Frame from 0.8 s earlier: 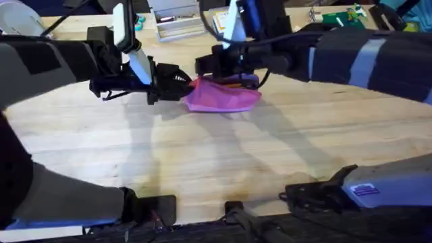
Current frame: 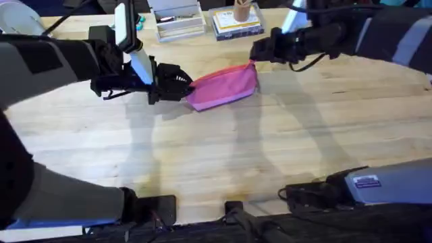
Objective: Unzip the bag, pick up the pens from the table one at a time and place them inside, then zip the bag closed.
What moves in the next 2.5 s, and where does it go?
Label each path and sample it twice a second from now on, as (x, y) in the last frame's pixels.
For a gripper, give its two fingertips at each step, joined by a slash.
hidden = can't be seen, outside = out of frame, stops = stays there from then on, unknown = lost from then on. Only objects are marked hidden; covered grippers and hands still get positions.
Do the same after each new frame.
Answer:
robot's left gripper: (195, 84)/(195, 84) (196, 84)/(196, 84) (195, 85)/(195, 85) (194, 81)/(196, 89) (192, 71)/(197, 98) (182, 60)/(192, 90)
robot's right gripper: (253, 56)/(253, 56) (266, 69)/(266, 69) (262, 52)/(285, 58) (263, 53)/(291, 52) (268, 56)/(297, 55) (270, 57)/(300, 51)

